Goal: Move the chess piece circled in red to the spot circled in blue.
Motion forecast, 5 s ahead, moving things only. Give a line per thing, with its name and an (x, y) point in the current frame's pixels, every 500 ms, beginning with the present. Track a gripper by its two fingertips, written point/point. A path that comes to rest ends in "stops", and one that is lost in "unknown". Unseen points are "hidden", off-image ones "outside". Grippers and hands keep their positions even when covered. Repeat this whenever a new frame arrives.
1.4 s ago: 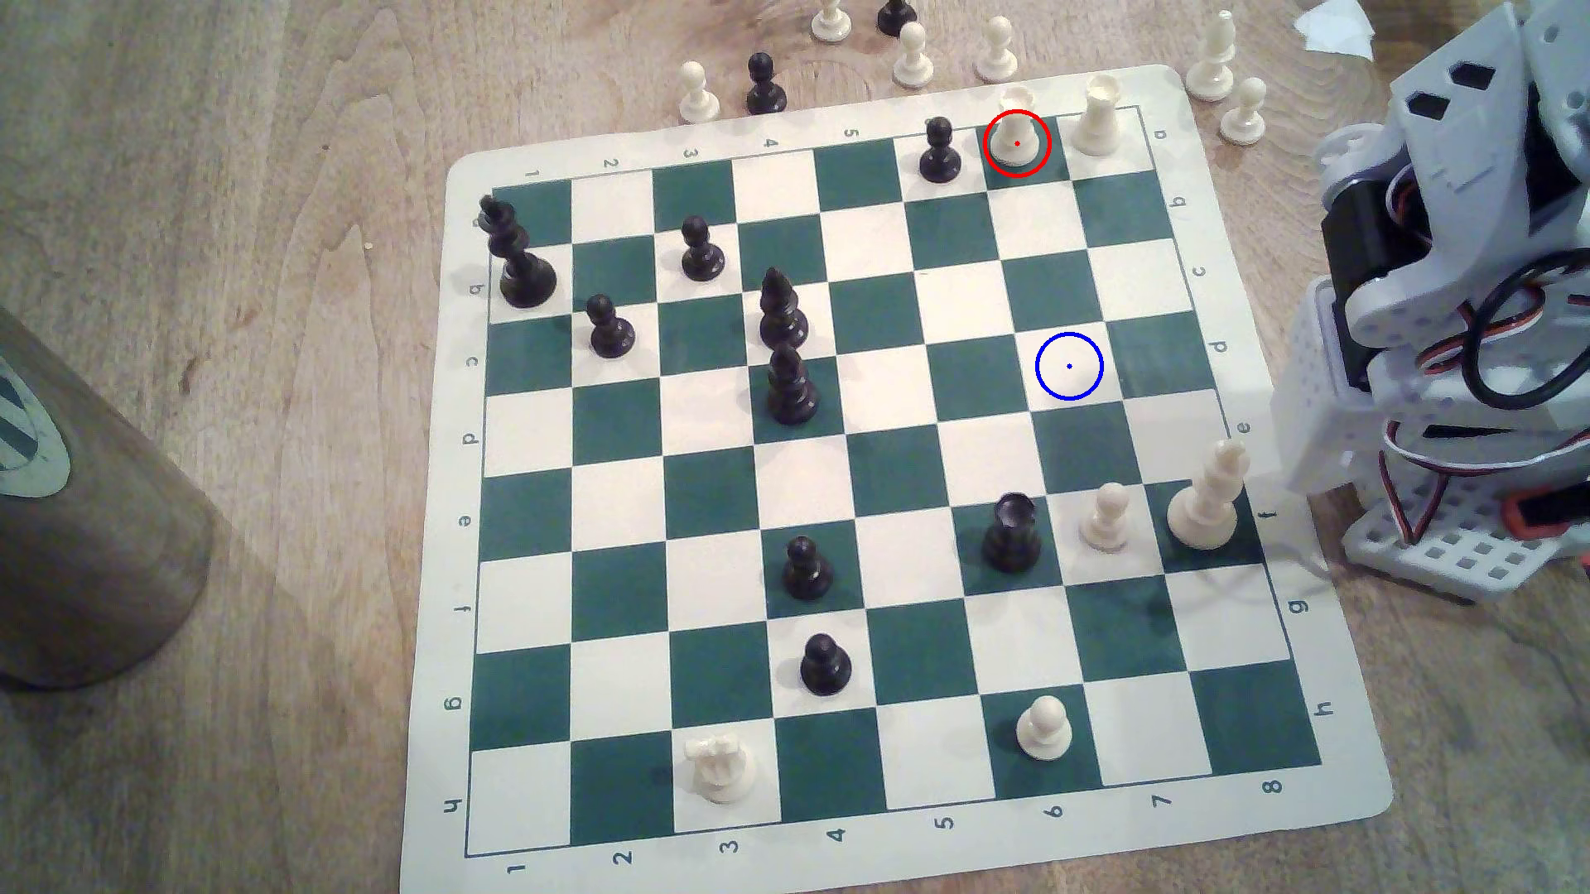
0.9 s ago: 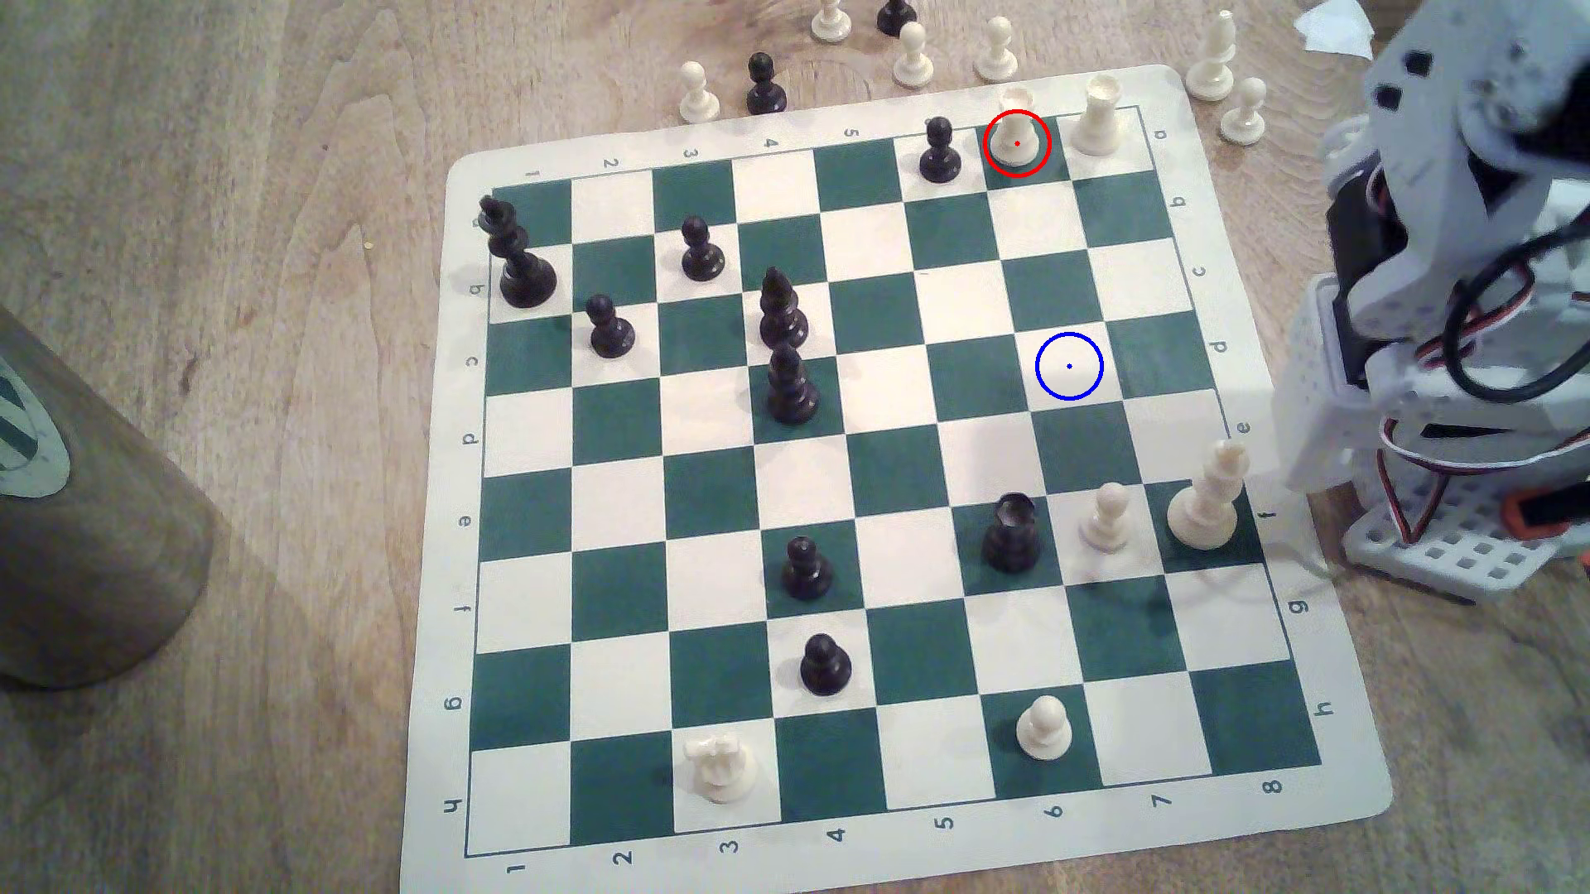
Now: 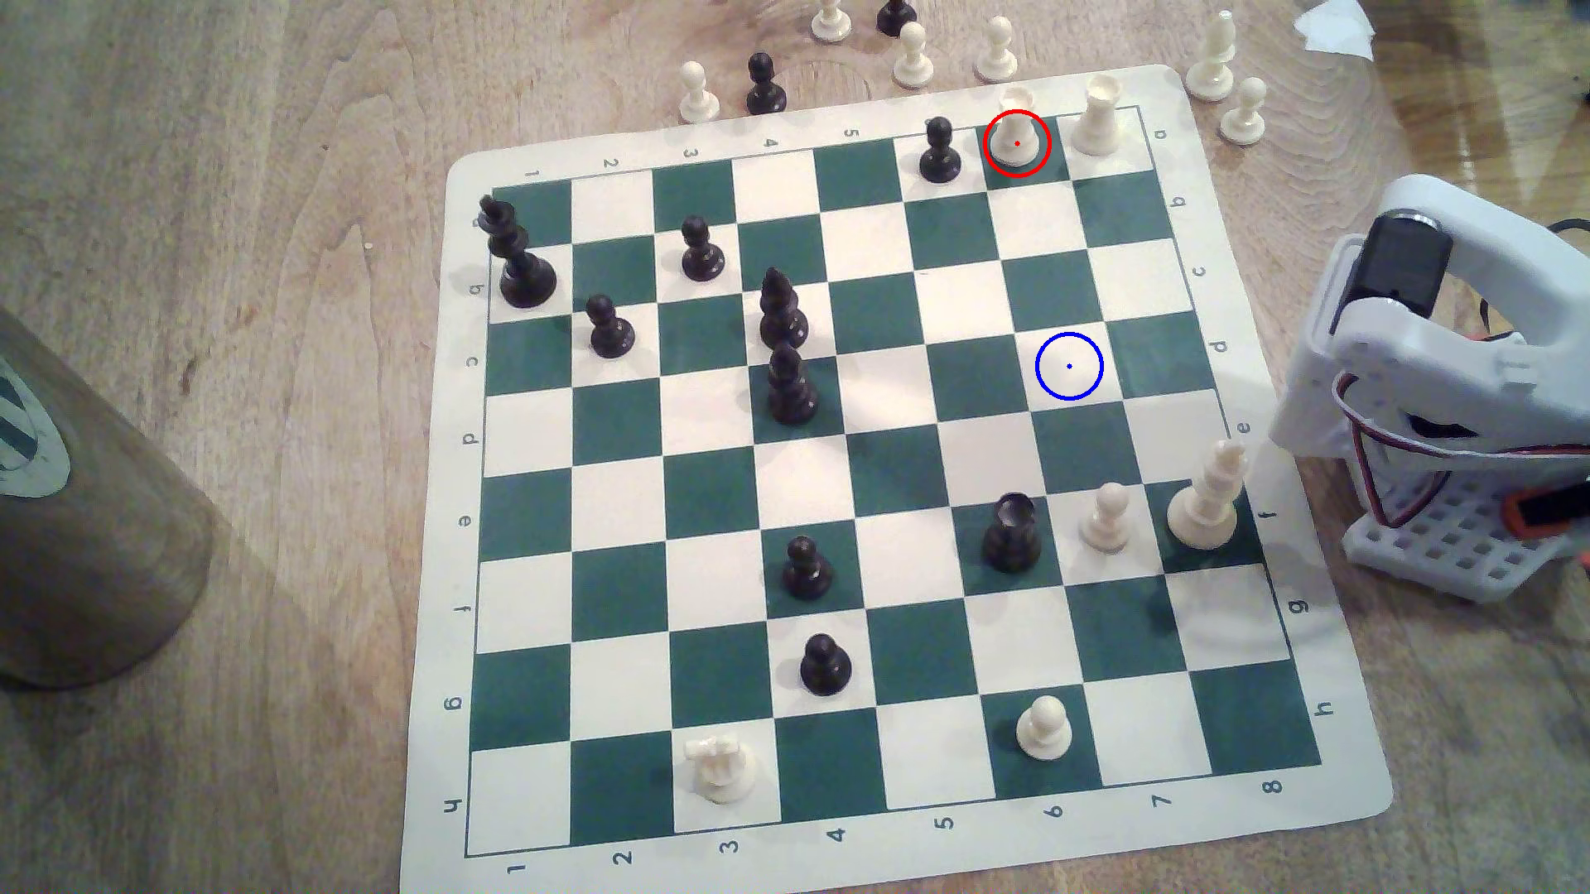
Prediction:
white rook: (1014, 129) (1014, 129) (1014, 129) (1014, 129) (1014, 129) (1014, 129) (1014, 129) (1014, 129) (1016, 129) (1022, 125) (1083, 229)
gripper: outside (1136, 50)/(1134, 52) (1082, 79)/(1053, 106) (1046, 78)/(1016, 102) (1029, 82)/(1000, 103) (1019, 90)/(991, 110) (1007, 93)/(983, 109) (999, 103)/(975, 121) (1002, 104)/(992, 112) (1007, 90)/(997, 98) (1068, 216)/(1060, 227)

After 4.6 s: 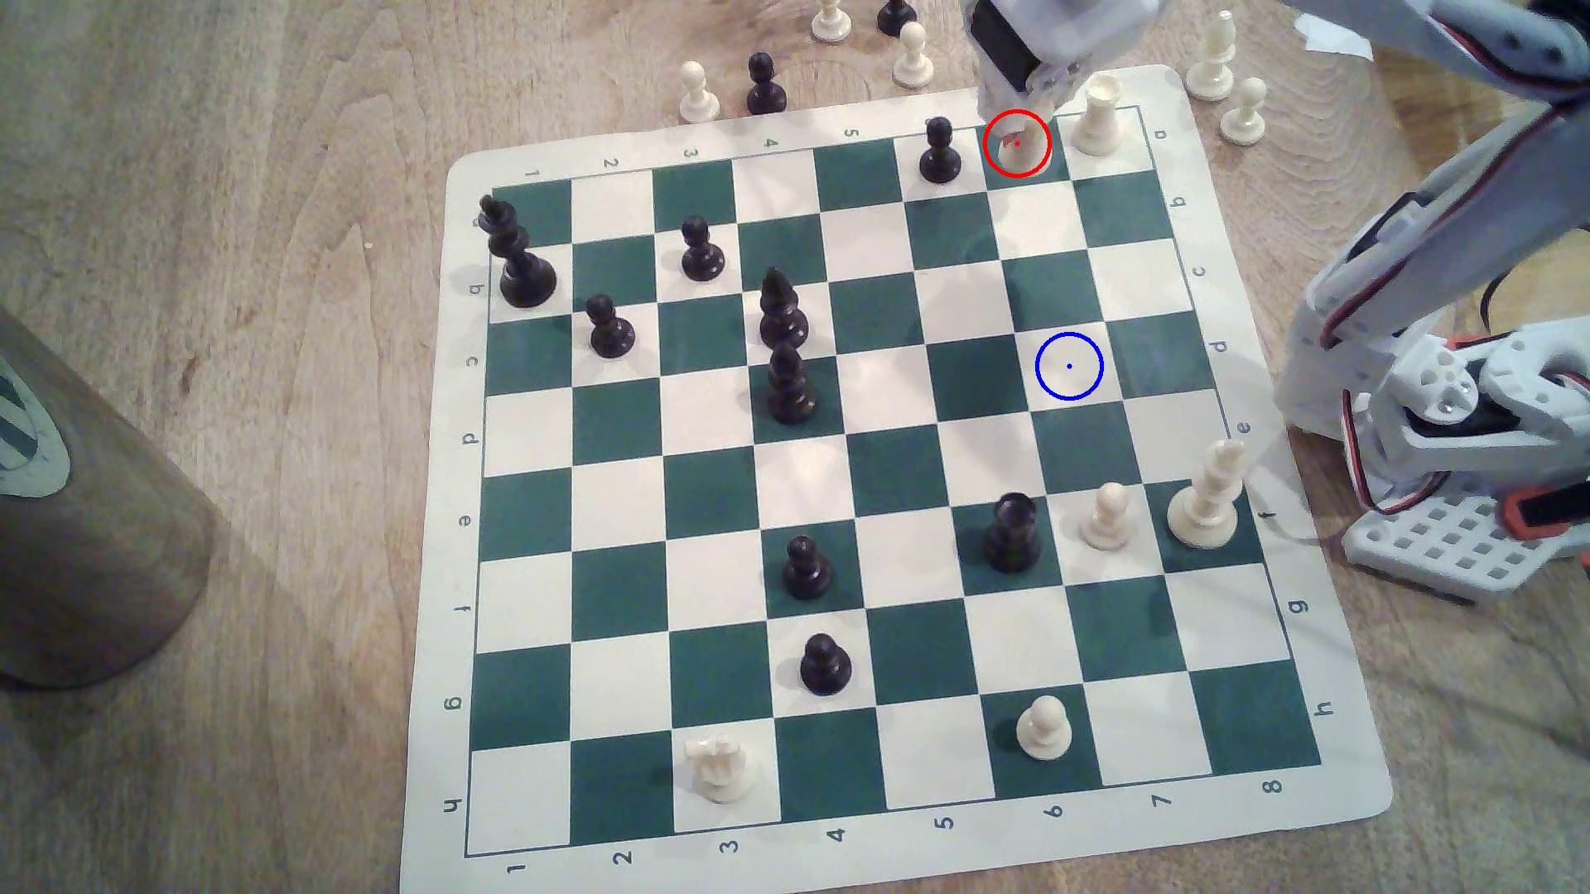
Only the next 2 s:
white rook: (1024, 124) (1098, 256) (1106, 335) (1071, 345) (1068, 350)
gripper: (1013, 113)/(1003, 121) (1077, 234)/(1069, 244) (1081, 308)/(1074, 320) (1053, 308)/(1046, 319) (1046, 322)/(1040, 334)

